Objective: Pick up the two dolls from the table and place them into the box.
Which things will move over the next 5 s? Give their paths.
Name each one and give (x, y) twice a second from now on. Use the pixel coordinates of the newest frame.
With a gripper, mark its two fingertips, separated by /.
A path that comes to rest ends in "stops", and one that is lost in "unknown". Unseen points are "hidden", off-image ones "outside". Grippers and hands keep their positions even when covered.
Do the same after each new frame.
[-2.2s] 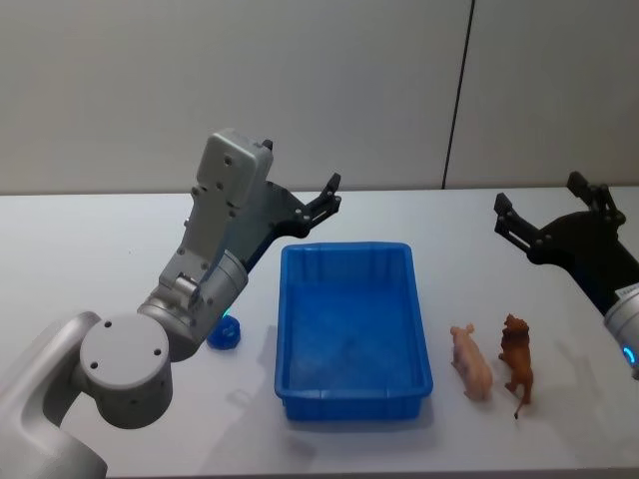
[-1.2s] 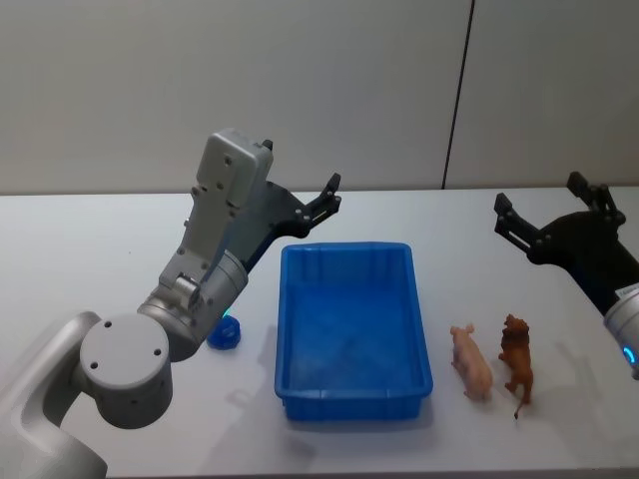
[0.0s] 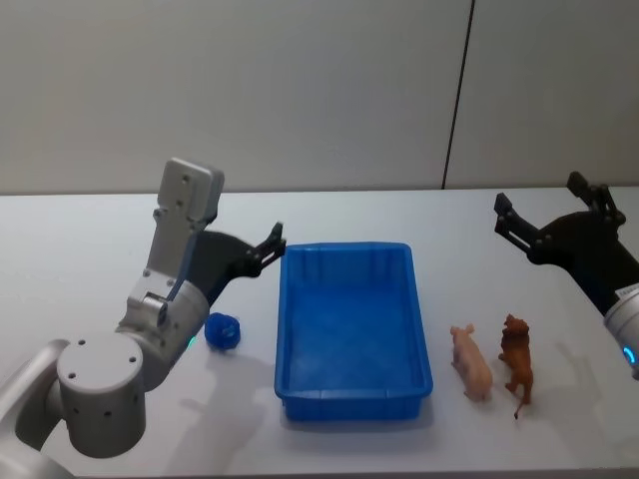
small blue toy figure: (223, 331) (223, 331) (223, 331) (223, 331) (224, 332) (227, 332) (223, 307) (248, 255) (271, 298) (295, 340) (318, 382)
robot's left gripper: (211, 208)/(273, 228) (199, 252)/(256, 270) (196, 284)/(250, 303) (200, 301)/(252, 321) (210, 316)/(247, 331) (216, 324)/(235, 331) (215, 299)/(229, 305) (240, 248)/(250, 253) (287, 223)/(295, 228) (326, 219)/(355, 242) (310, 216)/(355, 252)

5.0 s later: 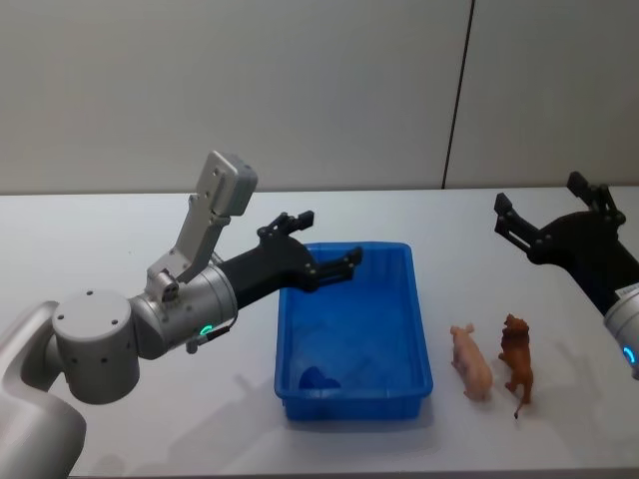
brown toy lion: (517, 358) (517, 358) (517, 358) (517, 358) (517, 358) (517, 358) (518, 357) (521, 353) (521, 333) (504, 291) (450, 254)
robot's left gripper: (310, 216)/(355, 252) (266, 212)/(318, 242) (216, 207)/(273, 232) (186, 207)/(245, 228) (177, 206)/(237, 227) stops
robot's right gripper: (504, 202)/(572, 181) (507, 206)/(575, 186) (526, 244)/(592, 231) (532, 295)/(595, 286) (520, 337)/(580, 327) (512, 361)/(570, 351) (508, 368)/(554, 359) (518, 364)/(538, 360) (520, 348)/(538, 346) (506, 303)/(524, 300) (451, 263)/(469, 256)

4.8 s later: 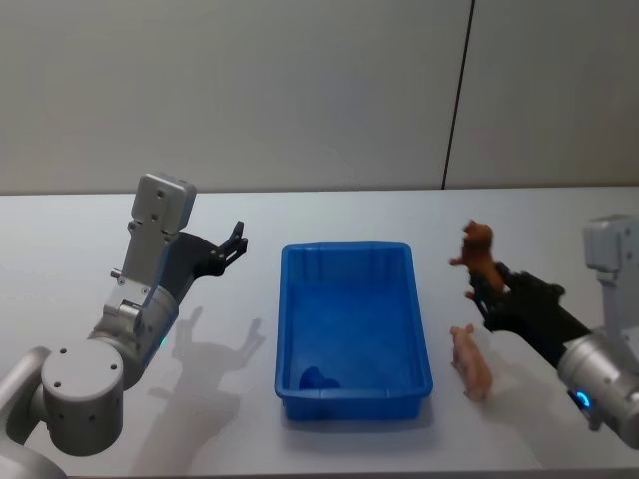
brown toy lion: (481, 262) (402, 242) (338, 296) (326, 310) stops
pink toy pig: (471, 363) (471, 363) (471, 363) (471, 363) (471, 363) (471, 363) (471, 363) (471, 362) (470, 353) (458, 322) (418, 279)
robot's right gripper: (478, 276)/(496, 271) (400, 256)/(418, 246) (346, 261)/(386, 236) (373, 261)/(427, 235) (435, 291)/(494, 273) (464, 338)/(523, 325) (464, 369)/(520, 357) (459, 372)/(498, 362) (465, 368)/(485, 362) (456, 333)/(477, 327) (421, 292)/(442, 283)

